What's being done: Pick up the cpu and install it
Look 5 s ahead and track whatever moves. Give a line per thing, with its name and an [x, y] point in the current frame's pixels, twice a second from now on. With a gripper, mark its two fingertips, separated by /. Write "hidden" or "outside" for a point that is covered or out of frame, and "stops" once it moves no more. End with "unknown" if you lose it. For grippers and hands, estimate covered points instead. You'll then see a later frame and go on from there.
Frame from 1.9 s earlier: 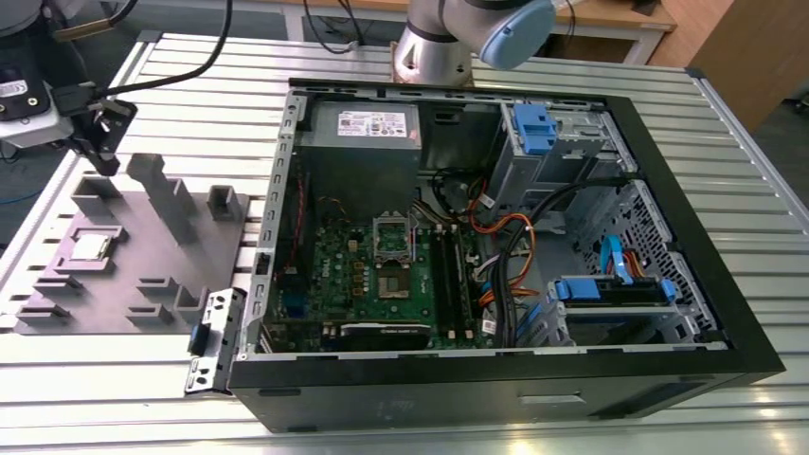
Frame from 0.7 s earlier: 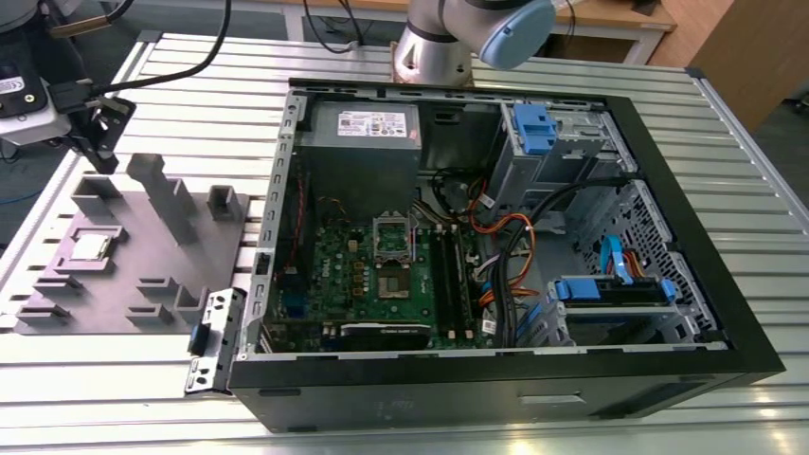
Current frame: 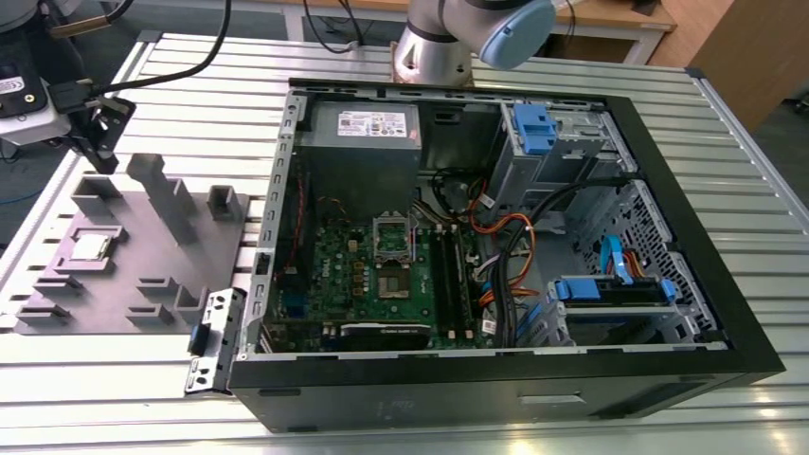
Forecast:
gripper: [115, 180]/[114, 180] [114, 180]/[114, 180] [106, 181]/[105, 181] [93, 185]/[92, 185] [82, 191]/[82, 191] [79, 200]/[79, 200] [78, 209]/[77, 209] [77, 216]/[76, 216] stops

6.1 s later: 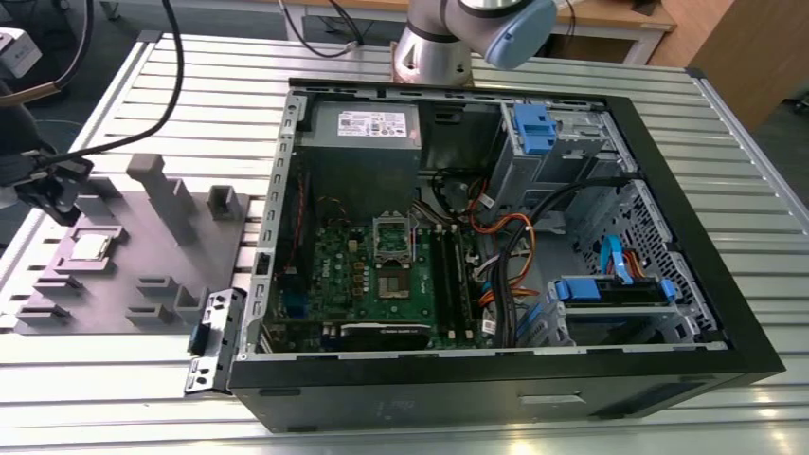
gripper: [78, 231]/[77, 231] [79, 239]/[79, 239] [80, 240]/[79, 240] [80, 240]/[79, 240] [80, 240]/[79, 240] [80, 241]/[79, 241] [81, 244]/[80, 244] [85, 249]/[84, 249] [87, 252]/[87, 252] stops

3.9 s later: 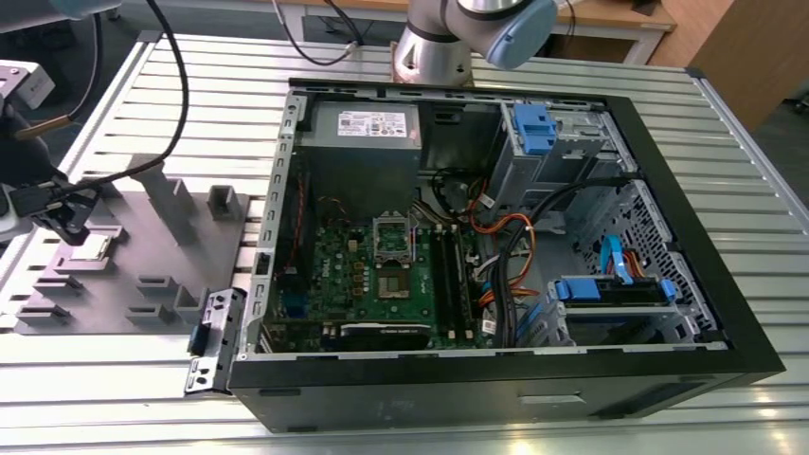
gripper: [87, 252]/[87, 252] [88, 253]/[87, 253] [90, 256]/[90, 256] [91, 258]/[91, 258] [92, 256]/[92, 256] [93, 256]/[93, 256] [93, 256]/[93, 256] [94, 257]/[93, 256] [102, 257]/[85, 256] [108, 257]/[77, 255] [109, 257]/[76, 255]

